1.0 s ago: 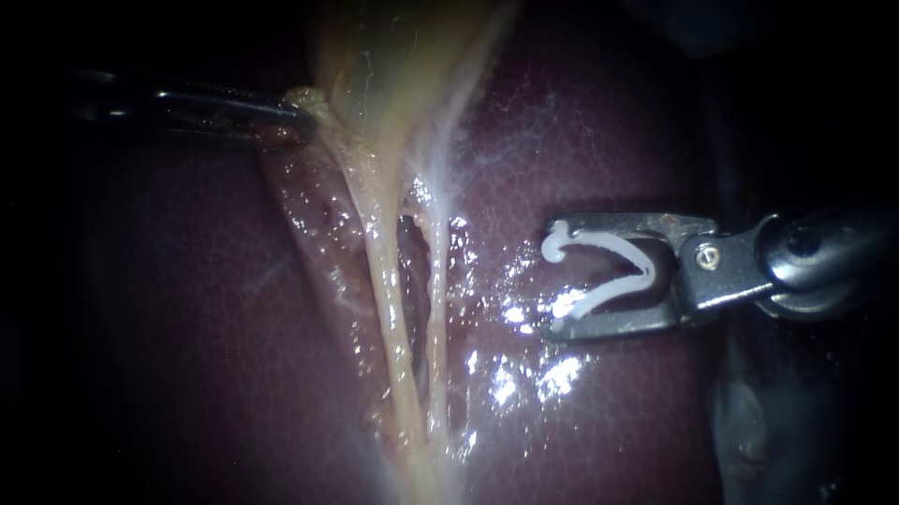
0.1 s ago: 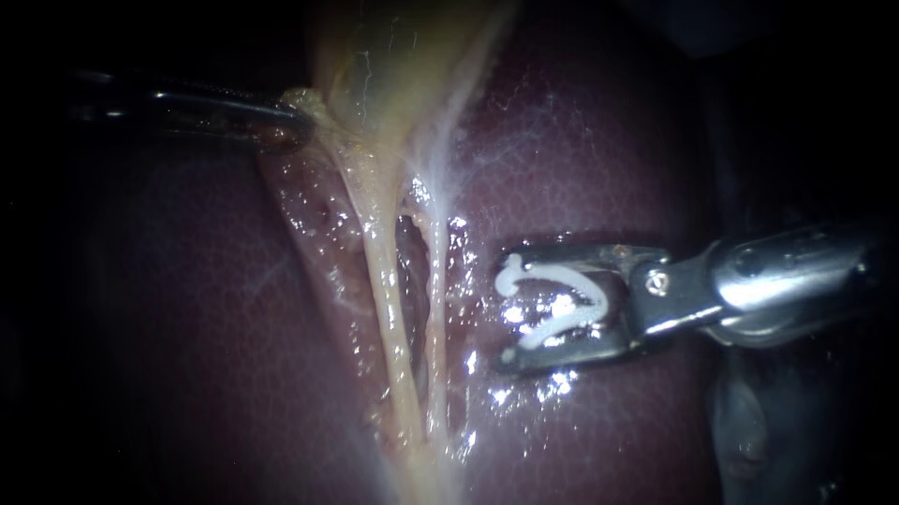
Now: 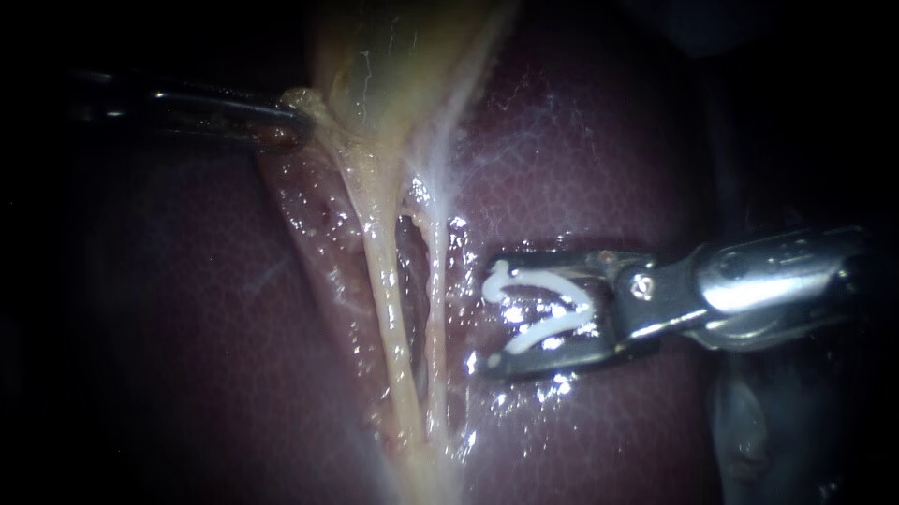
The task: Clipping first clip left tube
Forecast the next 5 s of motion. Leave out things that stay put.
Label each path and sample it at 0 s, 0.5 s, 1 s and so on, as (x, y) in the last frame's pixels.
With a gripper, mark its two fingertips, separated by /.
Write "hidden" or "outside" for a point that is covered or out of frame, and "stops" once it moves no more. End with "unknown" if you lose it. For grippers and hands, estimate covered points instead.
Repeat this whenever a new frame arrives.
white surgical clip: (539, 307) (482, 332) (466, 351) (458, 359) (443, 363) (418, 365) (393, 367) (379, 373) (365, 379) (358, 388) (353, 401)
yellowish tube: (392, 320) (392, 320) (391, 320) (389, 320) (389, 320) (385, 319) (379, 319) (371, 319) (364, 320) stops
right gripper: (490, 264)/(483, 368) (438, 292)/(427, 387) (426, 316)/(414, 403) (420, 327)/(410, 407) (406, 334)/(397, 413) (379, 339)/(376, 414) (353, 345)/(353, 415) (339, 351)/(336, 421) (326, 358)/(319, 428) (317, 369)/(317, 436) (309, 384)/(316, 450)

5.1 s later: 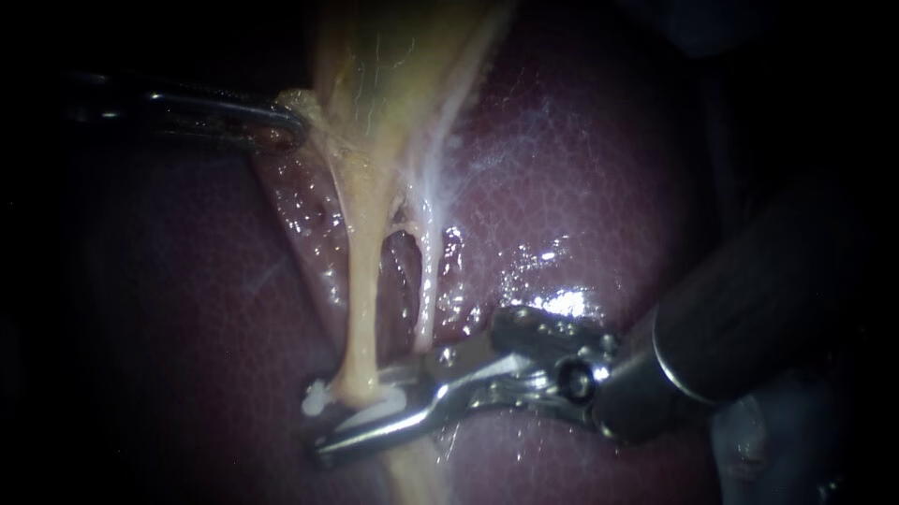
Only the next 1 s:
right gripper: (308, 387)/(316, 453) (303, 393)/(312, 449) (294, 389)/(295, 408)

